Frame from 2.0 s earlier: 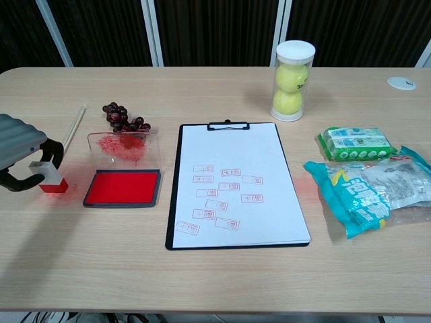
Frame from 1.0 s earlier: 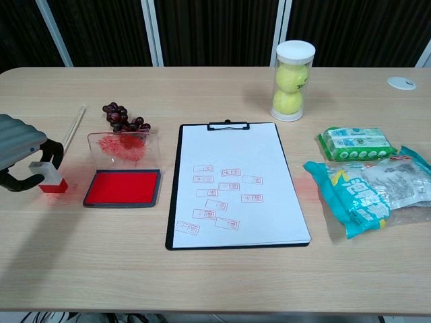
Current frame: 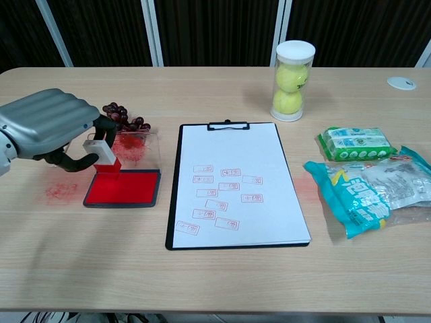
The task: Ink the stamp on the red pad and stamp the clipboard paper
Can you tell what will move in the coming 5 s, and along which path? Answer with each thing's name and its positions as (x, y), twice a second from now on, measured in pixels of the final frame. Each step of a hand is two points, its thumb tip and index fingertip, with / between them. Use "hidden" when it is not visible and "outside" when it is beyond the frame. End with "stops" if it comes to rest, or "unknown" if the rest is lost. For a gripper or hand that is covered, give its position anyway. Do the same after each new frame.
white and red stamp: (103, 157) (113, 163) (118, 175) (121, 178) (120, 176) (106, 160) (103, 172) (105, 172) (115, 165) (150, 144) (174, 168)
robot hand: (95, 157)/(98, 140) (107, 163)/(109, 146) (113, 176)/(115, 159) (119, 181)/(119, 164) (119, 179)/(119, 161) (104, 161)/(104, 143) (102, 175)/(102, 156) (104, 176)/(104, 157) (114, 167)/(113, 147) (149, 147)/(148, 124) (176, 171)/(176, 151)

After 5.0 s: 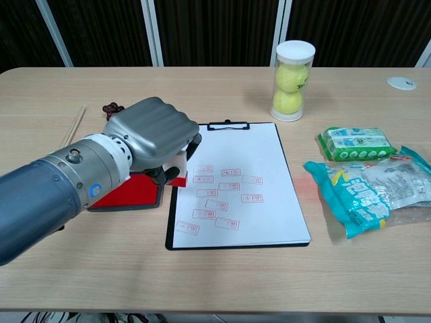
white and red stamp: (174, 168) (182, 179) (191, 184) (193, 186) (194, 189) (193, 189) (193, 189) (194, 190) (194, 190) (194, 190) (196, 182)
robot hand: (176, 171)/(176, 151) (184, 182)/(185, 162) (194, 188)/(193, 168) (197, 191)/(196, 170) (198, 195)/(197, 174) (196, 196)/(195, 174) (196, 198)/(195, 176) (196, 199)/(196, 177) (197, 200)/(196, 177) (197, 199)/(196, 177) (198, 190)/(198, 168)

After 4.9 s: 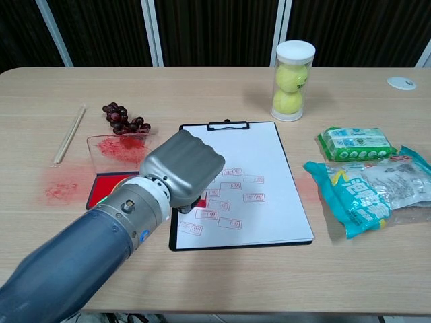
white and red stamp: (195, 190) (198, 151) (125, 133) (63, 142) (57, 169) (57, 178) (55, 182) (54, 183) (52, 184) stops
robot hand: (198, 198)/(198, 176) (198, 158)/(199, 135) (124, 138)/(123, 113) (65, 146)/(62, 124) (56, 174)/(55, 153) (56, 183)/(56, 163) (55, 188)/(55, 168) (53, 189)/(53, 168) (51, 188)/(52, 167) (48, 191)/(52, 167) (43, 198)/(52, 165)

